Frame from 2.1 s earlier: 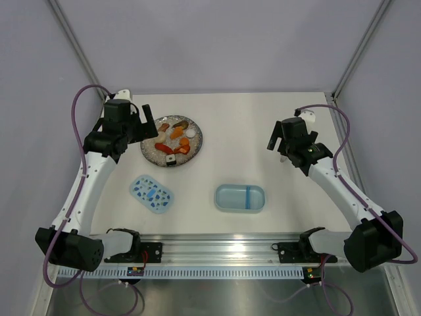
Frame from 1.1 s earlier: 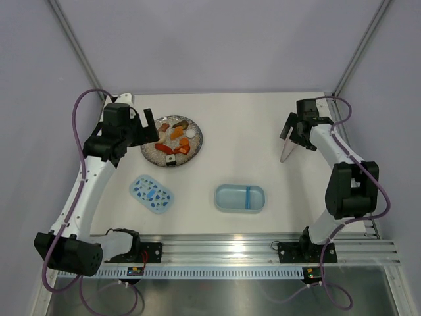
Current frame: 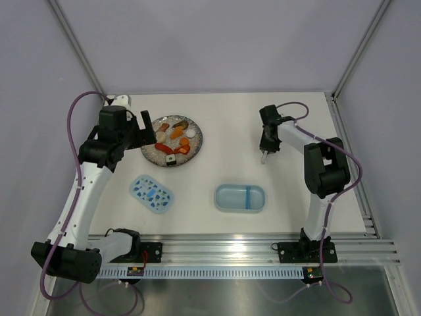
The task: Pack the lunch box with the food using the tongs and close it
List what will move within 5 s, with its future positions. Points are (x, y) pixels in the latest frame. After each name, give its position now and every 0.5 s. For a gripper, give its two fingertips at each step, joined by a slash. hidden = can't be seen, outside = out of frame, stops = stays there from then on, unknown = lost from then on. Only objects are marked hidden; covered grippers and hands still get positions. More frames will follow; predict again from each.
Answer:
metal tongs with pink tips: (268, 145) (234, 154) (215, 161) (211, 163) (211, 163) (211, 163) (211, 163) (212, 163) (210, 161) (204, 157) (198, 159)
robot's left gripper: (130, 139)/(154, 134) (129, 140)/(154, 135) (128, 142)/(153, 137) (138, 144)/(163, 141) (181, 161)/(204, 165) (199, 168)/(217, 172) (204, 172)/(217, 174) (206, 169)/(217, 171) (210, 168)/(211, 168) (201, 160)/(203, 161) (191, 161)/(193, 162)
robot's right gripper: (265, 152)/(268, 152) (222, 161)/(224, 161) (207, 169)/(214, 171) (223, 150)/(238, 154) (271, 148)/(287, 155) (273, 149)/(289, 156) (273, 151)/(289, 158) (273, 153)/(289, 160) stops

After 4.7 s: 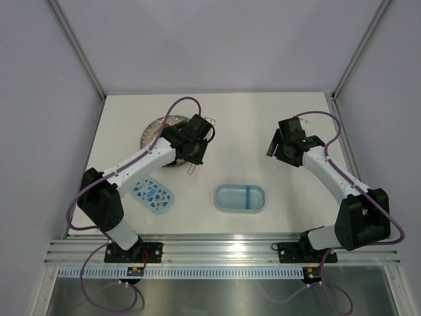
metal tongs with pink tips: (199, 156) (197, 162) (197, 167) (199, 169) (192, 153) (171, 139) (171, 136) stops
robot's left gripper: (196, 160)/(198, 161) (190, 162)/(193, 163) (189, 174)/(196, 176) (192, 177)/(199, 179) (186, 158)/(192, 160) (164, 149)/(170, 150) (165, 145)/(171, 147) (166, 146)/(173, 147) (165, 146)/(173, 148) (166, 146)/(174, 148) (166, 142)/(174, 143)

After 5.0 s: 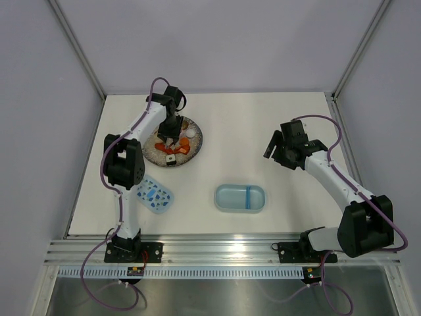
metal tongs with pink tips: (172, 135) (172, 135) (170, 131) (172, 133) (183, 148) (199, 171) (216, 194) (221, 199) stops
orange fried food piece: hidden hidden (174, 121) (176, 125) (189, 139) (209, 162) (229, 186) (234, 192) (237, 197) stops
robot's left gripper: (167, 142)/(174, 143) (169, 142)/(175, 143) (165, 133)/(171, 133) (165, 142)/(171, 143) (173, 140)/(179, 140) (192, 179)/(197, 182) (209, 196)/(213, 200) (216, 203)/(220, 207) (216, 201)/(223, 208) (219, 197)/(226, 204) (212, 193)/(224, 203)

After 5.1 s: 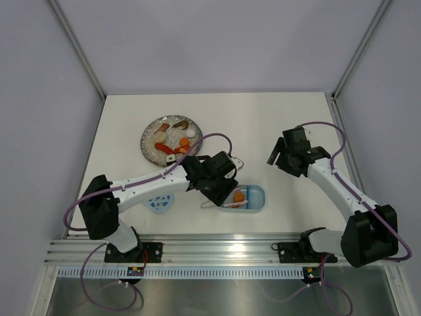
metal tongs with pink tips: (224, 200) (224, 200) (220, 203) (216, 205) (216, 206) (216, 207) (215, 207) (206, 210) stops
robot's left gripper: (211, 193)/(223, 203) (208, 196)/(217, 204) (207, 198)/(214, 204) (208, 197)/(213, 201) (208, 191)/(213, 194) (207, 195)/(210, 196) (212, 190)/(215, 190) (202, 195)/(204, 195) (191, 197)/(198, 197) (194, 201)/(203, 200) (200, 201)/(201, 201)

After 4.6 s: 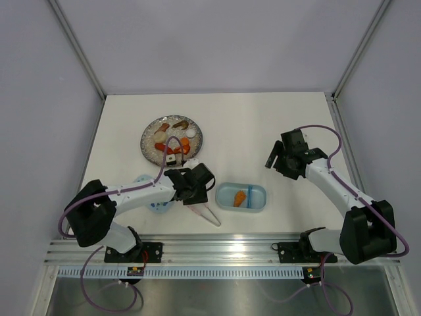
metal tongs with pink tips: (204, 211) (204, 209) (205, 208) (204, 207) (200, 205) (196, 200) (200, 198) (200, 198) (199, 197) (196, 196) (183, 179)
robot's left gripper: (195, 201)/(204, 199) (201, 198)/(202, 198) (206, 187)/(208, 188) (197, 196)/(208, 195) (204, 196)/(206, 195) (202, 190)/(204, 190) (197, 185)/(209, 188) (187, 196)/(208, 201) (191, 201)/(206, 203) (196, 200)/(198, 200) (185, 181)/(187, 181)

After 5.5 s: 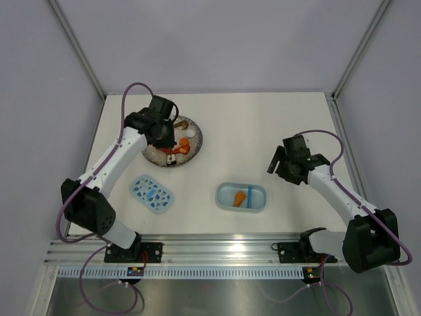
metal tongs with pink tips: (170, 145) (169, 140) (166, 137) (164, 137) (163, 137) (164, 137) (165, 137) (165, 134) (164, 130) (165, 130) hidden
robot's left gripper: (170, 147)/(172, 146) (166, 145)/(170, 146) (163, 145)/(169, 146) (160, 145)/(167, 145) (159, 146)/(167, 146) (157, 148)/(166, 149) (157, 149)/(166, 150) (156, 145)/(164, 146) (157, 139)/(165, 140) stops

